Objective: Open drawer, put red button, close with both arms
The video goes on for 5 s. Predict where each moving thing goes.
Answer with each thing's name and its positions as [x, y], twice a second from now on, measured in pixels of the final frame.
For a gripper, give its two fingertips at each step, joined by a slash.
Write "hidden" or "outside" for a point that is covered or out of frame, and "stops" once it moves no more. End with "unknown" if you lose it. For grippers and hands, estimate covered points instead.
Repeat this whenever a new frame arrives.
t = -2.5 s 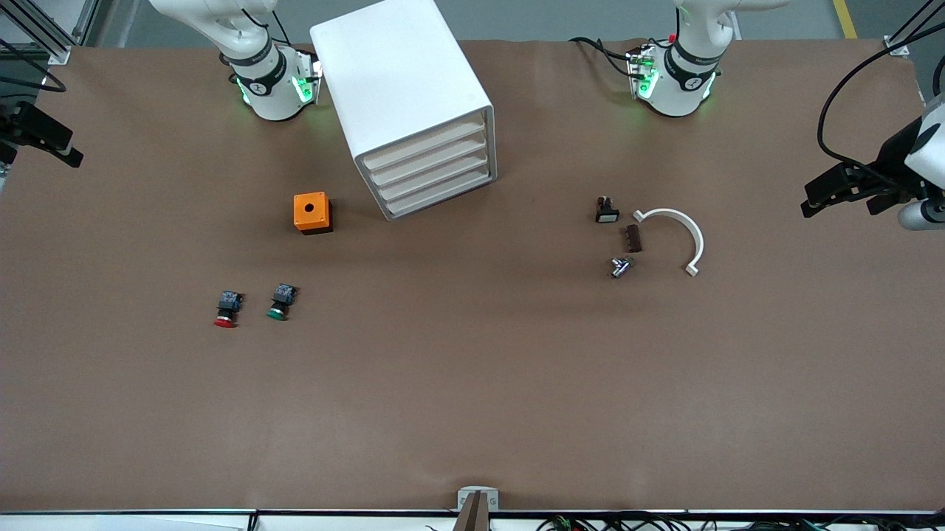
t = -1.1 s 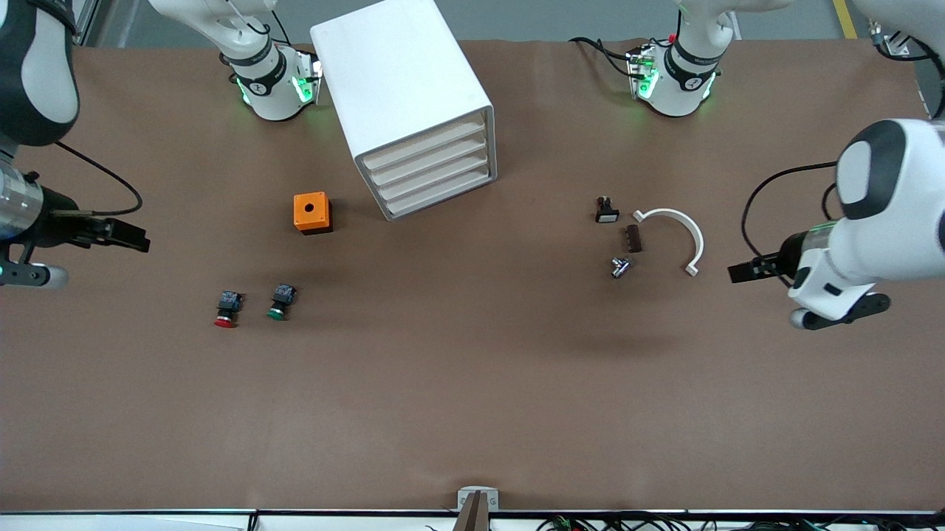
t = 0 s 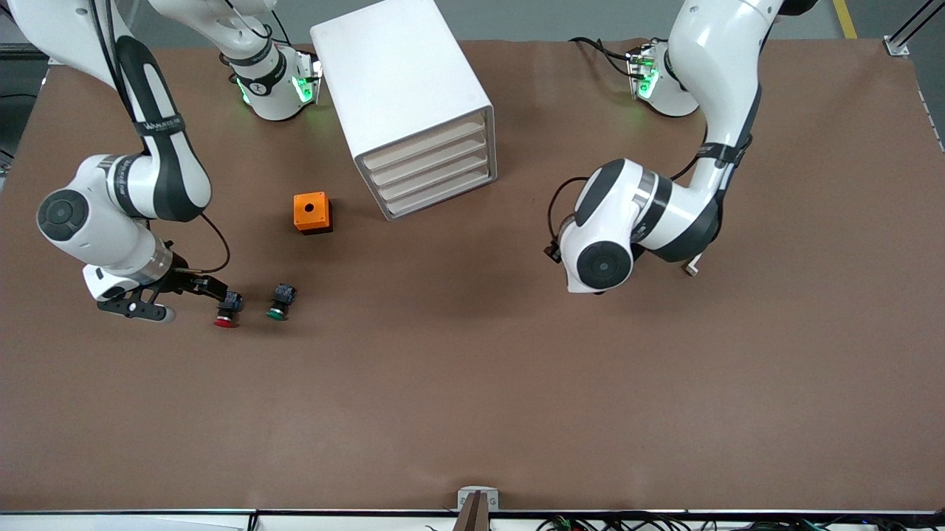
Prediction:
red push button: [227, 308] [227, 308] [227, 308] [227, 308] [227, 308] [218, 306] [178, 275] [139, 244] [149, 243] [161, 243] [234, 235]
white cabinet drawer: [408, 105] [408, 105] [408, 105] [408, 105] [408, 105] [408, 105] [408, 105] [408, 105] [408, 105] [422, 138] [434, 164]
robot's left gripper: [557, 237]/[586, 205] [521, 223]/[539, 186] [503, 214]/[512, 176] [481, 203]/[483, 174] [468, 185]/[468, 165] [463, 161]/[464, 143] [461, 150]/[462, 138] [457, 144]/[457, 138] [458, 144]/[458, 141] [469, 164]/[469, 161] [481, 192]/[481, 188]
robot's right gripper: [181, 290]/[220, 297] [200, 298]/[237, 306] [208, 297]/[244, 305] [213, 297]/[246, 305] [224, 299]/[241, 303] [215, 296]/[231, 299] [166, 259]/[184, 263] [140, 223]/[159, 227] [153, 224]/[171, 230] [169, 224]/[187, 232] [245, 217]/[261, 229]

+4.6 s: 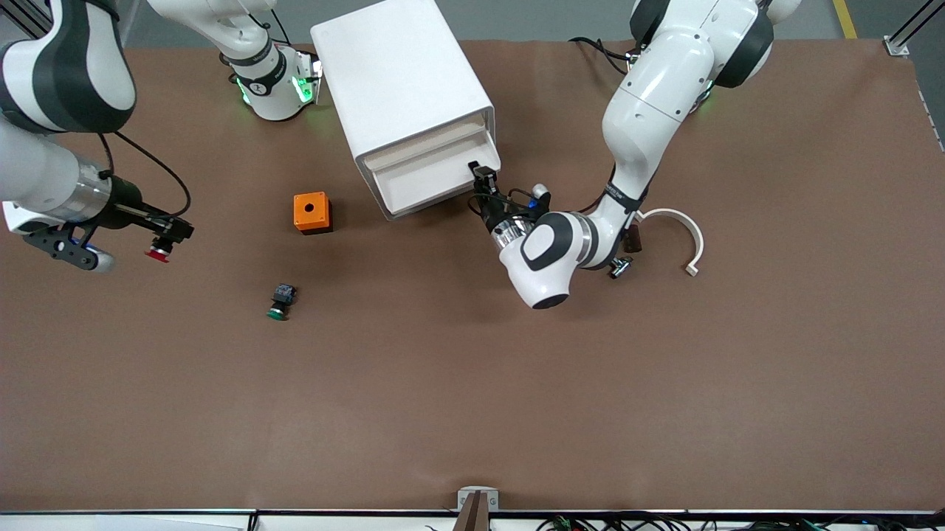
red push button: [162, 243] [242, 234] [320, 222] [394, 211] [438, 205] [453, 204] [460, 202] stops
white cabinet drawer: [424, 142] [436, 167] [442, 180] stops
robot's left gripper: [470, 167]/[470, 164] [481, 194]/[481, 189] [490, 209]/[490, 203] [493, 229]/[492, 205] [489, 244]/[497, 211] [500, 269]/[520, 231] [521, 287]/[550, 256] [520, 302]/[557, 278] [494, 289]/[532, 274] [467, 254]/[506, 240] [455, 240]/[492, 224]
robot's right gripper: [173, 224]/[191, 232] [253, 216]/[269, 228] [332, 204]/[346, 217] [405, 198]/[417, 212] [447, 194]/[456, 208] [467, 191]/[475, 205] [450, 183]/[468, 213] [307, 209]/[346, 239] [167, 223]/[216, 241] [76, 228]/[133, 231] [67, 229]/[127, 229]

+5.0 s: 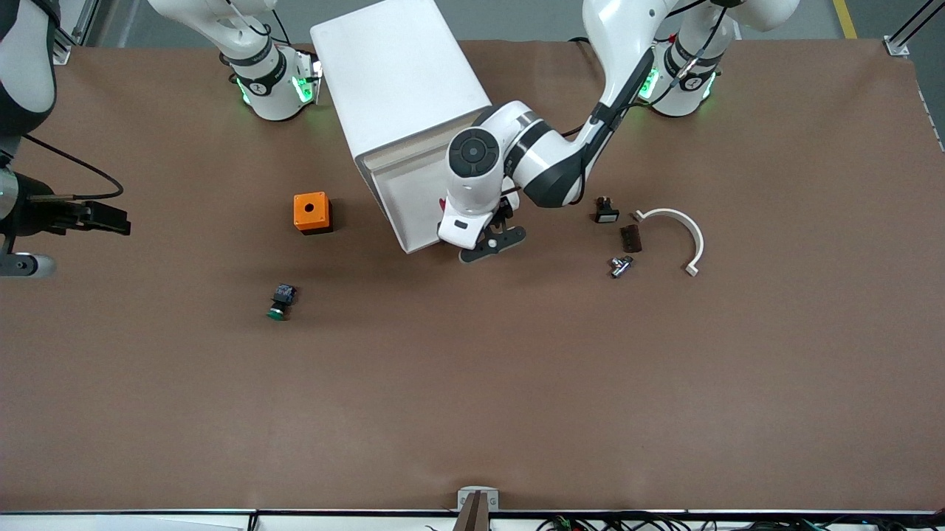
red push button: [459, 198] [450, 183] [442, 165] hidden hidden hidden hidden hidden hidden hidden hidden
white cabinet drawer: [440, 177] [433, 162] [424, 143] [412, 116] [408, 105] stops
robot's left gripper: [455, 240]/[492, 225] [448, 227]/[485, 211] [434, 210]/[470, 194] [425, 195]/[461, 179] [421, 186]/[456, 168] [417, 183]/[451, 164] [420, 202]/[454, 181] [477, 207]/[518, 184] [578, 194]/[628, 173] [681, 186]/[737, 173] [764, 178]/[821, 175]
robot's right gripper: [68, 229]/[127, 229] [44, 219]/[107, 220] [35, 210]/[99, 211] [33, 184]/[92, 184] [42, 171]/[99, 170] [34, 172]/[94, 171] [33, 169]/[94, 169] [30, 165]/[90, 165] stops

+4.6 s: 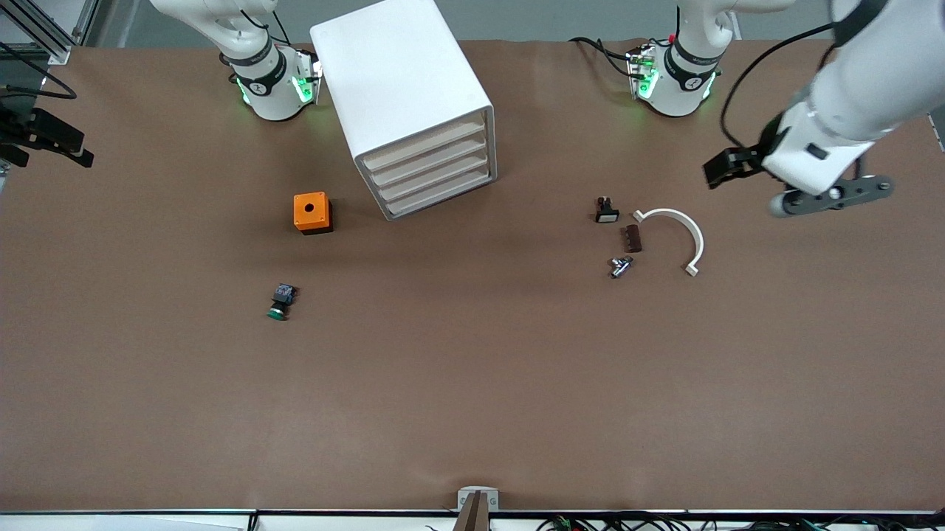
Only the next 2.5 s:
robot's left gripper: [710, 184]/[766, 173] [766, 178]/[823, 177] [783, 183]/[839, 191] [795, 202]/[859, 213] [783, 207]/[845, 210] [811, 204]/[872, 201]

